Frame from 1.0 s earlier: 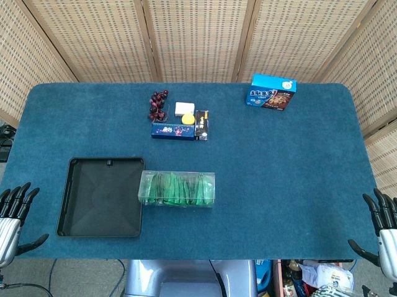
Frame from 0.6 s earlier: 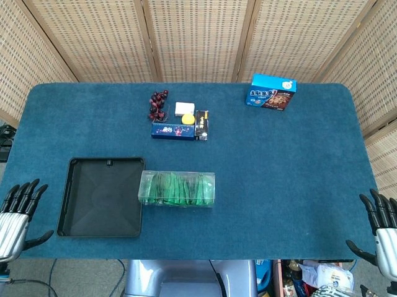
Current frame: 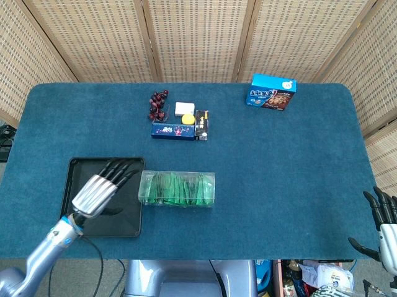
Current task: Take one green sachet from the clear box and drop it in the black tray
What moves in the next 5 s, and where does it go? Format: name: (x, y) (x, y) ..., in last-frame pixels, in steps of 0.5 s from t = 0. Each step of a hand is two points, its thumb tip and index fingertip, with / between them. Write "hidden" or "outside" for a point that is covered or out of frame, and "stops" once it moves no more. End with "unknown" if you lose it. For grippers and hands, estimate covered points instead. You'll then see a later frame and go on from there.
clear box with hinged lid: (177, 189) (177, 189) (177, 189) (177, 189) (177, 188) (177, 185) (177, 184) (177, 179) stops
left robot hand: (122, 209)/(138, 171) (156, 202)/(172, 171) (162, 198)/(174, 174) (158, 186)/(169, 165) (156, 175)/(164, 158) (153, 168)/(156, 160) (151, 166)/(153, 163) (146, 163)/(156, 145) (145, 159)/(151, 132) (158, 165)/(166, 154) (181, 178)/(188, 172)
right robot hand: (349, 239)/(364, 192) (350, 236)/(365, 190) (353, 235)/(370, 189) (354, 235)/(370, 188) (354, 233)/(371, 187) (355, 232)/(372, 186) (355, 232)/(372, 186) (355, 232)/(372, 186) (354, 233)/(370, 186) (355, 232)/(371, 186) (357, 231)/(374, 185)

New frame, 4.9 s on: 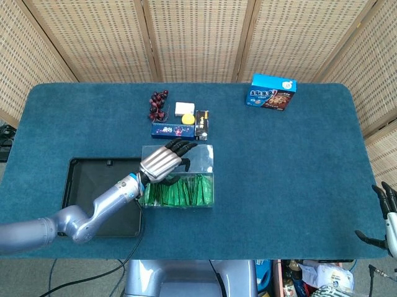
green sachet: (186, 191) (186, 191) (186, 191) (186, 191) (186, 191) (186, 191) (187, 191) (186, 186) (175, 174) (131, 173) (101, 189)
left robot hand: (179, 177)/(187, 171) (186, 181)/(191, 177) (187, 181)/(190, 178) (184, 181)/(188, 177) (183, 181)/(186, 178) (183, 181)/(185, 179) (183, 180)/(185, 178) (182, 174)/(183, 172) (166, 163)/(168, 161) (115, 168)/(118, 165) (81, 188)/(89, 177)
right robot hand: (356, 231)/(373, 185) (360, 230)/(378, 184) (361, 230)/(380, 184) (361, 230)/(380, 184) (360, 230)/(379, 184) (360, 230)/(379, 184) (360, 230)/(379, 184) (360, 230)/(378, 184) (357, 232)/(375, 185) (350, 235)/(366, 188) (345, 237)/(358, 189)

